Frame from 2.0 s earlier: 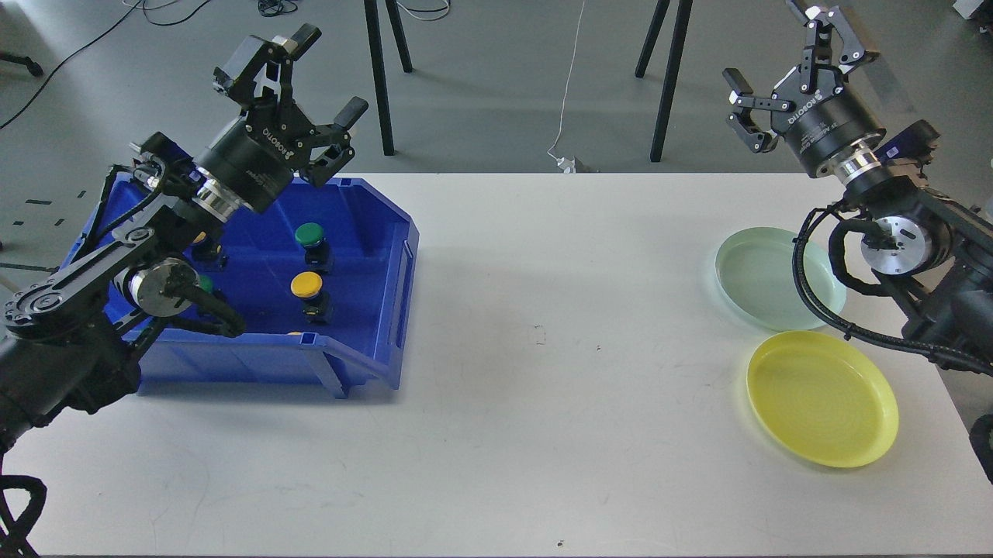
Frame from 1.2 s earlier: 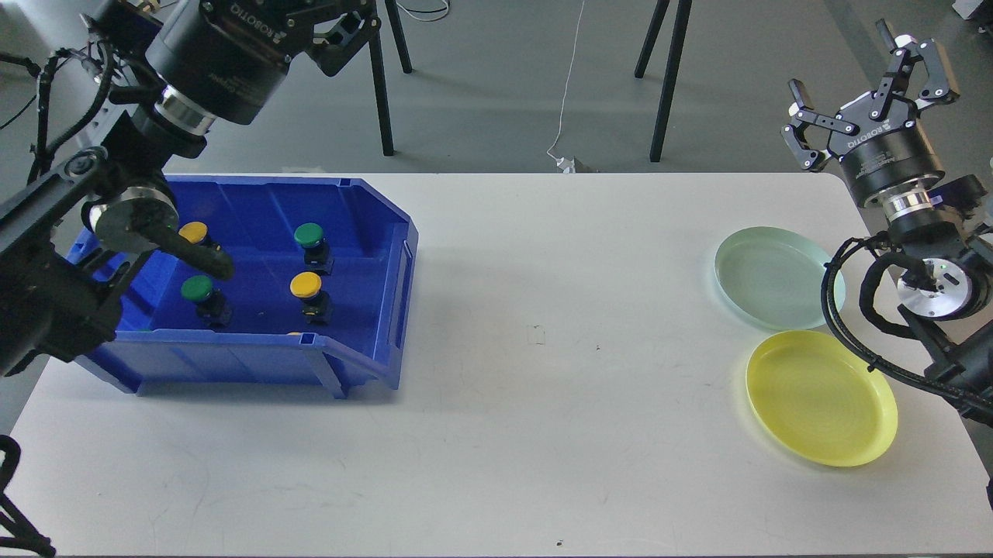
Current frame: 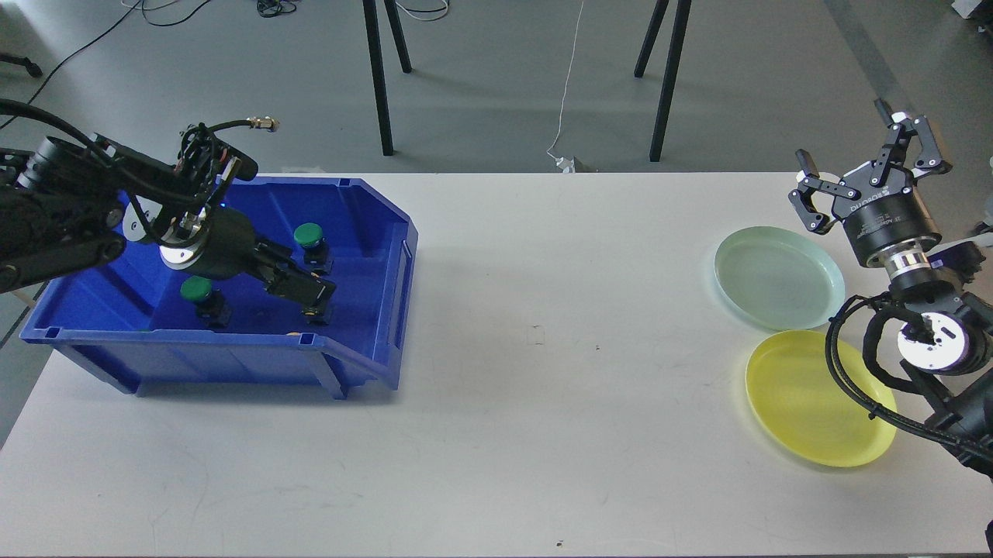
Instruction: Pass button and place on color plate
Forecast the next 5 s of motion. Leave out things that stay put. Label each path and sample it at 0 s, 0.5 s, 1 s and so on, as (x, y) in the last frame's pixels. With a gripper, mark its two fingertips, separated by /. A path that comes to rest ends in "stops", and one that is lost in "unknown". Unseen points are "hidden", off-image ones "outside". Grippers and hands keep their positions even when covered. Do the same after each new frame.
yellow push button: (310, 298) (313, 298) (323, 299) (293, 125) (562, 97) (631, 193) (633, 194) (628, 191) (635, 185) (799, 258) (872, 368)
robot's left gripper: (323, 296)/(281, 266) (326, 304)/(286, 278) (323, 299)/(320, 298) (288, 146)/(286, 146) (578, 114)/(576, 116) (622, 193)/(620, 196) (620, 191)/(618, 193) (616, 186)/(615, 188) (616, 155)/(594, 192) (609, 146)/(589, 185) (610, 146)/(591, 185)
robot's right gripper: (882, 102)/(807, 148) (879, 105)/(804, 151) (882, 116)/(808, 160) (903, 113)/(825, 155) (852, 116)/(780, 163) (635, 151)/(593, 213) (629, 163)/(594, 208) (626, 185)/(623, 189) (645, 175)/(645, 175) (827, 269)/(826, 270) (894, 368)/(893, 374)

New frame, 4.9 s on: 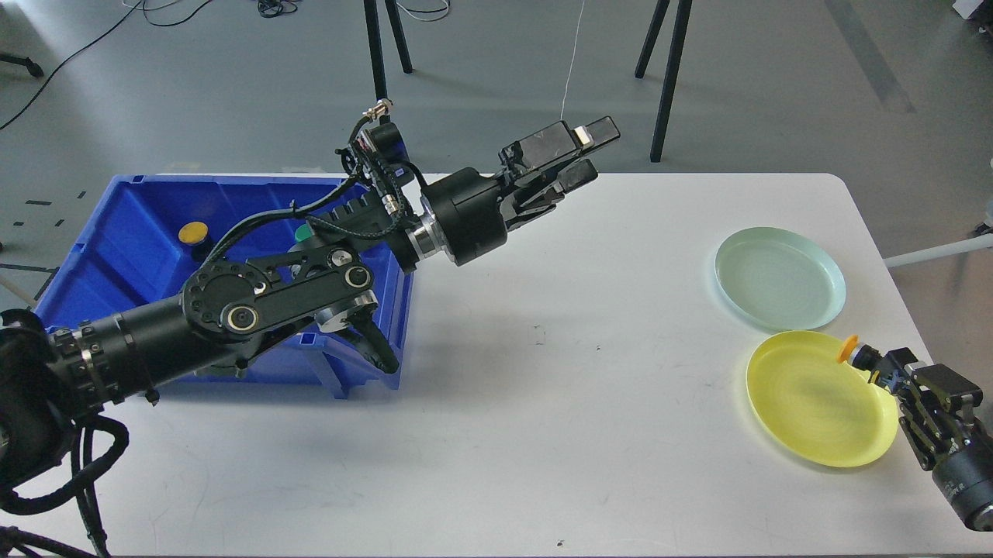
yellow push button: (874, 364) (857, 393) (816, 411) (797, 415) stops
green push button: hidden hidden hidden (206, 301) (206, 301) (206, 301) (206, 301) (206, 301) (207, 301) (210, 301) (216, 260)
robot's left gripper: (610, 146)/(591, 185) (610, 146)/(591, 186) (609, 144)/(590, 184) (502, 106)/(497, 151) (219, 219)/(179, 218) (189, 267)/(141, 263) (222, 275)/(174, 269) (226, 285)/(179, 279) (229, 292)/(186, 287) (221, 299)/(193, 296) (202, 293)/(196, 292)
robot's right gripper: (895, 360)/(894, 364) (879, 384)/(878, 406) (881, 373)/(879, 398) (932, 251)/(892, 282) (925, 200)/(863, 233) (911, 208)/(848, 241) (914, 211)/(851, 244) (912, 212)/(850, 245) stops

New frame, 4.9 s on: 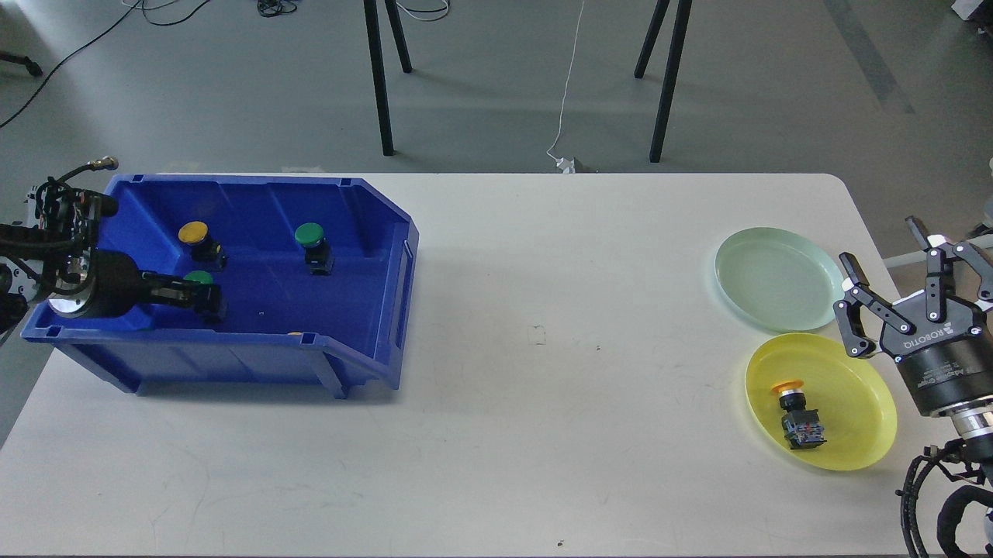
green push button: (205, 296) (268, 98) (534, 178) (537, 187) (538, 195) (544, 195) (560, 189) (608, 176) (818, 222) (816, 251) (798, 262)
robot's left gripper: (202, 297)/(196, 296) (268, 60)/(264, 63) (518, 186)/(516, 190) (532, 204)/(530, 208) (529, 203)/(527, 207) (528, 202)/(526, 207) (527, 188)/(518, 208) (526, 187)/(516, 208) stops
robot's right gripper: (913, 218)/(850, 251) (923, 212)/(858, 246) (865, 162)/(786, 213) (622, 178)/(582, 231) (532, 181)/(513, 207) (531, 184)/(531, 185) (541, 182)/(540, 183) (605, 164)/(605, 164) (861, 214)/(860, 214) (822, 241)/(823, 248) (805, 247)/(806, 265)

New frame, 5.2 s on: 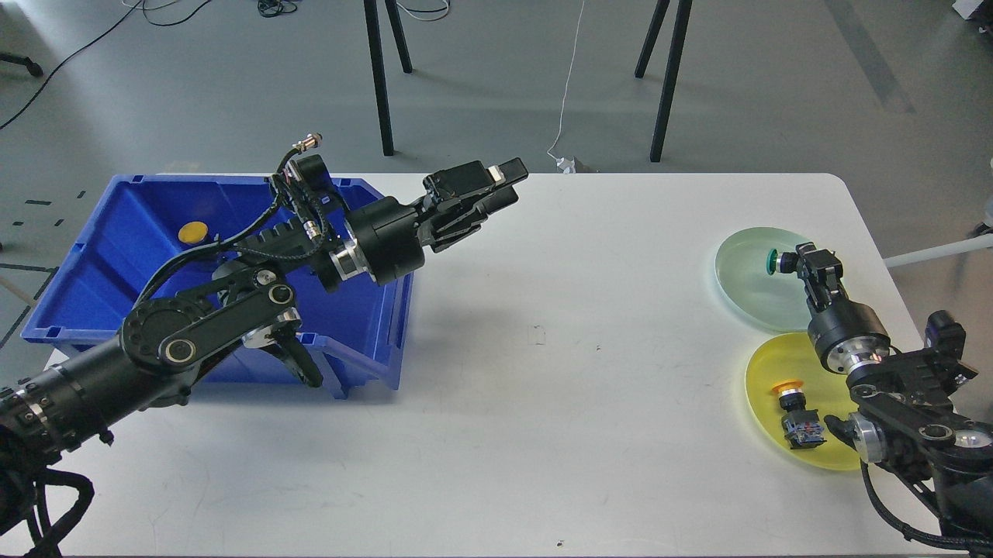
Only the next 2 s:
green push button: (796, 263) (793, 268) (789, 278) (784, 291) (782, 296)
robot's left gripper: (521, 182)/(512, 207) (521, 183)/(513, 207) (521, 183)/(512, 207) (521, 183)/(512, 207) (408, 71)/(417, 110)
robot's right gripper: (806, 245)/(807, 264) (808, 242)/(808, 263) (816, 235)/(815, 265) (821, 234)/(818, 266) (862, 31)/(790, 94)

